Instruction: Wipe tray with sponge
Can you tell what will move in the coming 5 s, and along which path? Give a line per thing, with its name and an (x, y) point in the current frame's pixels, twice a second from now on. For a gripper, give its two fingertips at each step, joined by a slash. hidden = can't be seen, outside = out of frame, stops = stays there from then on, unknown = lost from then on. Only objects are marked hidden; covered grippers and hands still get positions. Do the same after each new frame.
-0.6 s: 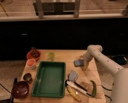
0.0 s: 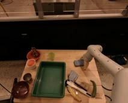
blue sponge: (79, 63) (78, 63) (77, 63) (77, 63) (76, 63) (75, 63) (74, 63) (74, 63) (73, 63) (72, 64) (69, 66)
robot's right gripper: (83, 68)/(81, 61) (83, 65)/(82, 63) (83, 64)/(83, 63) (85, 63)/(84, 63) (85, 63)/(84, 62) (84, 62)/(84, 62) (82, 62)/(82, 61) (80, 62)/(80, 61) (78, 62)/(77, 61) (75, 63)/(75, 63) (72, 65)/(72, 64)

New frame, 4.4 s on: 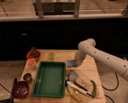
blue sponge: (72, 63) (70, 66) (67, 68) (65, 70) (62, 72) (60, 74) (57, 76) (54, 79) (52, 81) (49, 83) (47, 85)
robot's right gripper: (76, 63)/(76, 62) (73, 64)/(72, 64) (69, 66)/(69, 65) (64, 69)/(64, 68) (60, 73)/(59, 73) (56, 77)/(56, 77) (54, 79)/(54, 78) (53, 80)/(52, 79) (52, 81)/(51, 80) (52, 82)/(51, 81) (51, 82)/(50, 82)

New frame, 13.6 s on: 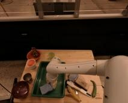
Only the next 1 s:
blue sponge: (46, 89) (45, 89) (50, 87)
robot's right gripper: (50, 86)/(49, 86) (50, 87)/(49, 86) (53, 85)/(52, 84)

